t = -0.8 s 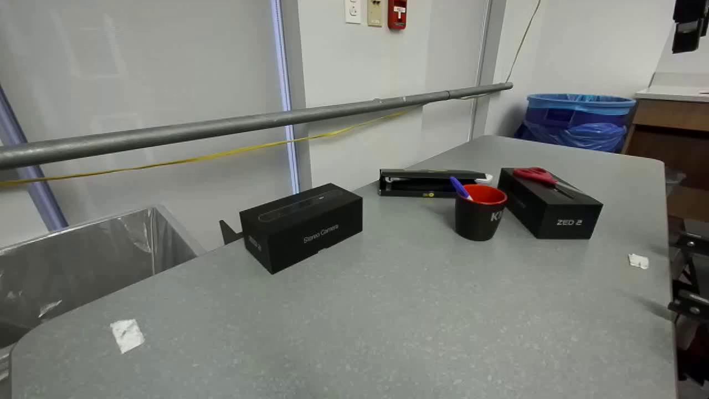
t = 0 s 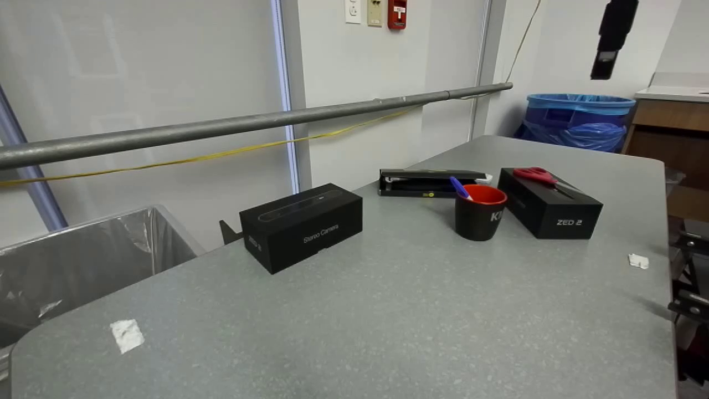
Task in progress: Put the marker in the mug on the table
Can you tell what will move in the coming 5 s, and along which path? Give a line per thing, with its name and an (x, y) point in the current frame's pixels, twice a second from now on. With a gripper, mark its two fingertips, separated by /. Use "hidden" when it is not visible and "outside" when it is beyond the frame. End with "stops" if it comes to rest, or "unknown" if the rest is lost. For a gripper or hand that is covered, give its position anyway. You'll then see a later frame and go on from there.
white marker with blue cap: (471, 202) (471, 202) (471, 202) (471, 202) (471, 202) (471, 202) (471, 202) (471, 202) (473, 201) (477, 192) (481, 184)
black robot gripper: (602, 79)/(598, 78) (565, 93)/(563, 90) (533, 115)/(532, 110) (504, 140)/(503, 133) (474, 166)/(474, 156) (477, 174)/(475, 162) (480, 182)/(476, 168) (476, 189)/(471, 177) (465, 190)/(460, 180) (462, 179)/(459, 171) (459, 168)/(457, 162)

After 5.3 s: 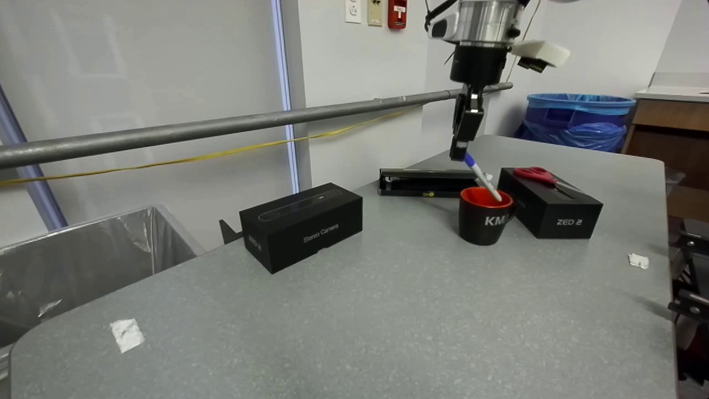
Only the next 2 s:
white marker with blue cap: (483, 178) (486, 206) (489, 234) (491, 261) (480, 266)
black robot gripper: (458, 161)/(456, 156) (458, 192)/(456, 187) (459, 223)/(456, 217) (459, 253)/(454, 246) (454, 256)/(440, 238)

